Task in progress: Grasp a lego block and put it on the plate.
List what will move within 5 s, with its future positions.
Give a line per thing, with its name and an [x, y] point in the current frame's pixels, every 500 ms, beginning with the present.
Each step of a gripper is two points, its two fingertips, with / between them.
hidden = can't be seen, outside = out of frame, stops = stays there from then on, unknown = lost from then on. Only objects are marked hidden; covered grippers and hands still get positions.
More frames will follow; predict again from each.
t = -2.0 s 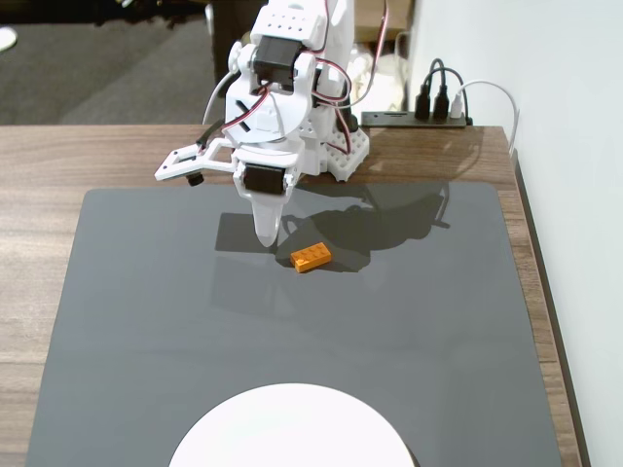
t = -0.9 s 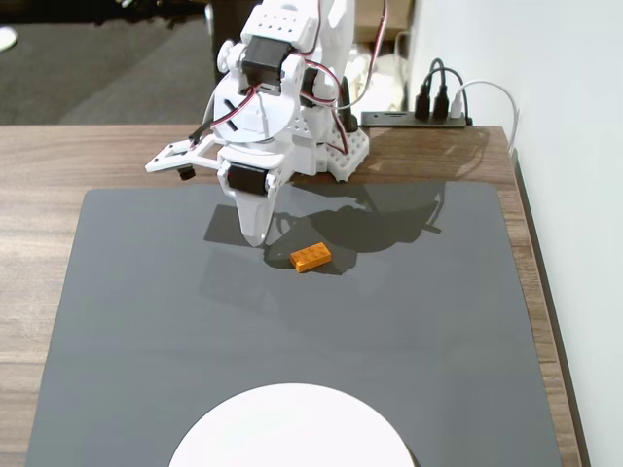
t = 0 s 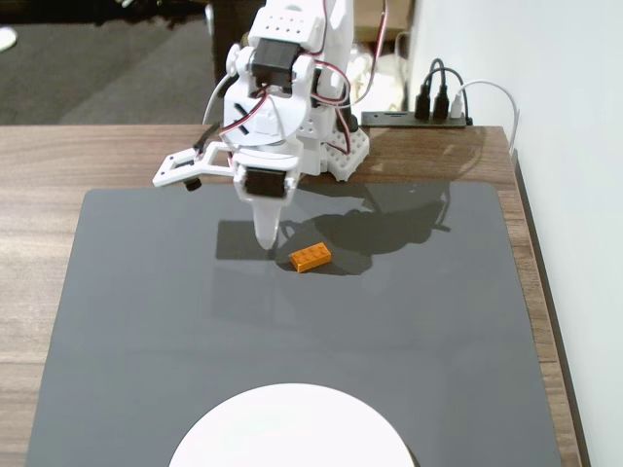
gripper: [267, 247]/[267, 247] [280, 250]/[280, 250] [290, 234]/[291, 235] [295, 219]/[295, 220] [299, 212]/[325, 235] [295, 206]/[344, 247] [296, 232]/[346, 274] [298, 242]/[348, 284] [302, 248]/[344, 282] [304, 252]/[324, 267] [305, 251]/[318, 261]

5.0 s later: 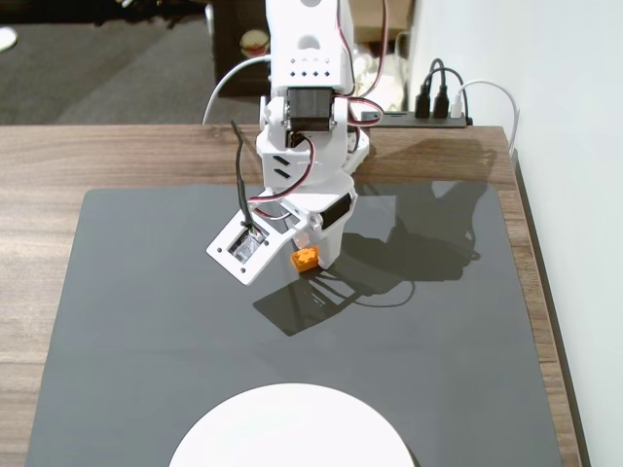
orange lego block: [311, 257] [308, 253] [309, 240] [305, 241] [297, 244] [275, 266] [275, 327] [276, 388] [277, 438] [282, 442] [287, 447]
gripper: [305, 251]/[318, 261] [305, 248]/[314, 255] [307, 238]/[316, 244] [310, 230]/[323, 233] [288, 248]/[302, 250] [265, 267]/[280, 268] [259, 348]/[275, 350] [265, 429]/[281, 431] [275, 442]/[290, 444] [282, 438]/[320, 443] [283, 405]/[322, 411]

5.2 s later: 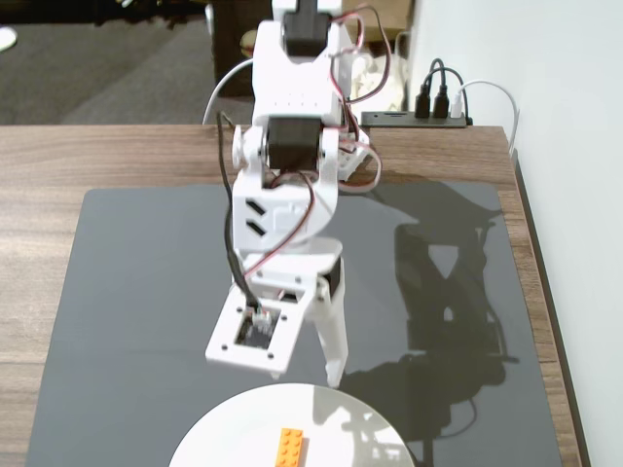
gripper: [284, 382]/[324, 388] [293, 318]/[313, 321] [291, 273]/[291, 273] [306, 243]/[306, 243] [323, 224]/[323, 224] [318, 224]/[318, 224] stops

